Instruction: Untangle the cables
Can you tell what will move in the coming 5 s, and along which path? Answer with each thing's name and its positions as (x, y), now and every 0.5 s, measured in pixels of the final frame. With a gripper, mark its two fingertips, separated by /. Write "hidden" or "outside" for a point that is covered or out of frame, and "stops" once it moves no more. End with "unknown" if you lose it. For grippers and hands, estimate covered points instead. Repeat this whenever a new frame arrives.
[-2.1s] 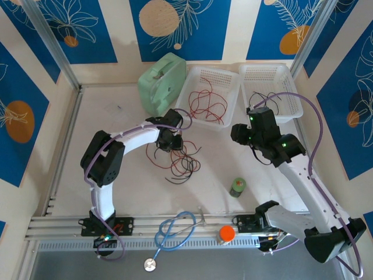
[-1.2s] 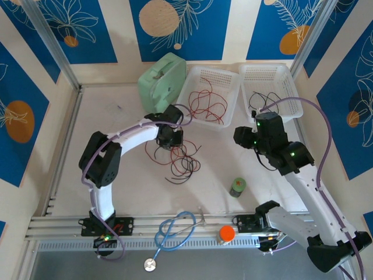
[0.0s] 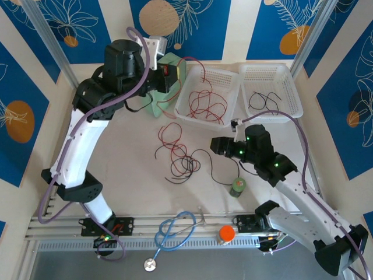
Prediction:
red cable: (180, 86) (199, 72) (203, 82) (202, 99) (202, 106) stops
black cable: (212, 167) (212, 167) (212, 167) (212, 167) (212, 167) (212, 167) (212, 167) (212, 164) (211, 161) (211, 158) (219, 130)
robot's left gripper: (178, 71)/(178, 71) (200, 52)/(200, 52) (212, 74)/(212, 74) (206, 102)/(214, 104) (196, 93)/(213, 99) (162, 95)/(184, 102) (145, 124)/(166, 130) (144, 140)/(164, 144) (143, 140)/(164, 144) (144, 140)/(164, 144) (147, 143)/(166, 146)
robot's right gripper: (211, 141)/(220, 141) (219, 145)/(228, 145) (230, 153)/(239, 154) (219, 156)/(229, 158) (202, 157)/(213, 162) (194, 152)/(202, 160) (192, 153)/(197, 158) (195, 148)/(198, 151) (196, 151)/(197, 153) (197, 143)/(197, 143) (206, 111)/(206, 111)

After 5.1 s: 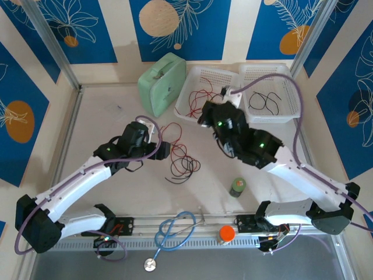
black cable: (220, 127) (269, 76) (271, 71) (267, 85) (265, 99) stops
red cable: (171, 138) (171, 138) (171, 138) (171, 138) (171, 138) (171, 138) (171, 138) (171, 138) (170, 139) (167, 132) (164, 126)
robot's left gripper: (148, 143)/(167, 146) (150, 144)/(168, 147) (150, 144)/(168, 146) (149, 145)/(167, 146) (150, 149)/(168, 149) (155, 158)/(170, 157) (156, 144)/(165, 143) (158, 139)/(165, 139) (160, 138)/(160, 138) (156, 127)/(156, 127) (152, 118)/(152, 118)
robot's right gripper: (210, 102)/(210, 102) (265, 58)/(265, 58) (266, 55)/(266, 55) (258, 86)/(258, 86) (256, 94)/(264, 99) (253, 98)/(265, 103) (247, 125)/(254, 128) (248, 134)/(255, 137) (251, 135)/(258, 138) (251, 138)/(258, 140) (249, 138)/(256, 140)

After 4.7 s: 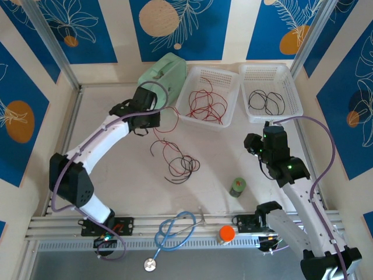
red cable: (165, 124) (163, 128) (161, 125) (166, 114) (184, 109) (201, 107) stops
robot's left gripper: (153, 120)/(153, 120) (152, 121)/(152, 121) (149, 120)/(149, 120) (151, 111)/(151, 111) (184, 94)/(184, 94) (192, 105)/(196, 105) (191, 86)/(203, 88) (156, 99)/(172, 102) (136, 117)/(153, 119) stops
robot's right gripper: (250, 138)/(257, 141) (229, 137)/(240, 139) (174, 168)/(181, 156) (179, 152)/(189, 142) (220, 150)/(232, 149) (218, 156)/(230, 156) (204, 160)/(216, 159) (178, 161)/(185, 161) (177, 165)/(182, 164) (179, 161)/(184, 160) (180, 163)/(185, 162)

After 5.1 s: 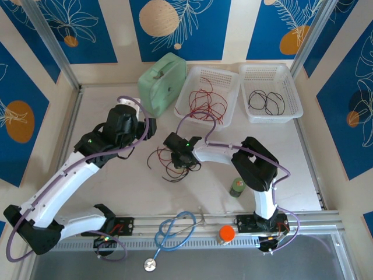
black cable: (171, 164) (171, 164) (175, 154) (178, 117) (216, 73) (234, 84) (252, 95) (264, 102) stops
robot's left gripper: (135, 119)/(152, 121) (135, 120)/(151, 121) (134, 122)/(150, 123) (137, 129)/(152, 130) (144, 140)/(158, 141) (145, 143)/(159, 143) (142, 148)/(155, 148) (138, 155)/(152, 154) (143, 156)/(156, 156) (151, 157)/(161, 157) (156, 156)/(159, 156)
robot's right gripper: (180, 163)/(185, 162) (183, 162)/(183, 162) (180, 145)/(180, 145) (193, 111)/(193, 111) (236, 72)/(236, 72) (281, 70)/(281, 71) (278, 86)/(278, 86) (269, 92)/(279, 98) (251, 94)/(262, 97) (220, 127)/(231, 127) (219, 140)/(230, 141)

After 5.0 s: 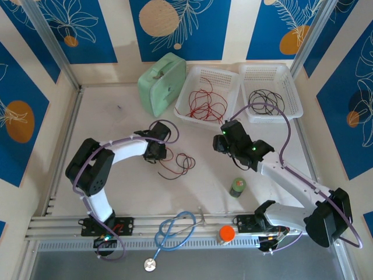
red cable: (174, 160) (174, 161) (165, 133) (169, 141) (172, 151) (172, 151) (171, 152) (171, 152) (171, 151) stops
black cable: (180, 166) (180, 166) (163, 147) (172, 164) (180, 170) (179, 169) (178, 169) (177, 167) (176, 166) (175, 164) (174, 163)
robot's left gripper: (156, 156)/(159, 156) (158, 155)/(158, 155) (160, 126)/(160, 126) (161, 122)/(161, 122) (161, 122)/(161, 122) stops
robot's right gripper: (219, 140)/(230, 141) (206, 150)/(216, 151) (191, 158)/(202, 158) (176, 158)/(187, 159) (181, 160)/(192, 161) (186, 167)/(195, 170) (181, 166)/(187, 169) (182, 168)/(186, 170) (181, 163)/(185, 165) (180, 165)/(184, 167) (178, 162)/(182, 164)

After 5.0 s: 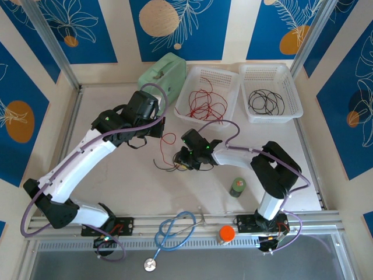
red cable: (170, 149) (170, 149) (169, 150) (166, 146) (160, 133) (157, 126) (156, 120) (172, 97) (188, 75) (201, 72) (206, 99)
black cable: (174, 163) (174, 163) (173, 162) (191, 155) (239, 140) (252, 148) (258, 162) (252, 166) (246, 169) (244, 168) (244, 158)
robot's left gripper: (160, 125)/(161, 125) (160, 125)/(160, 125) (160, 125)/(160, 125) (154, 124)/(154, 124) (118, 125)/(118, 125) (110, 120)/(110, 120) (140, 90)/(140, 90) (156, 55)/(156, 55) (180, 46)/(180, 45) (191, 47)/(191, 47) (209, 98)/(213, 98)
robot's right gripper: (178, 162)/(182, 164) (176, 161)/(181, 163) (175, 161)/(179, 163) (187, 152)/(187, 152) (247, 137)/(247, 137) (272, 144)/(272, 144) (263, 159)/(263, 159) (256, 163)/(256, 163) (249, 167)/(250, 167) stops

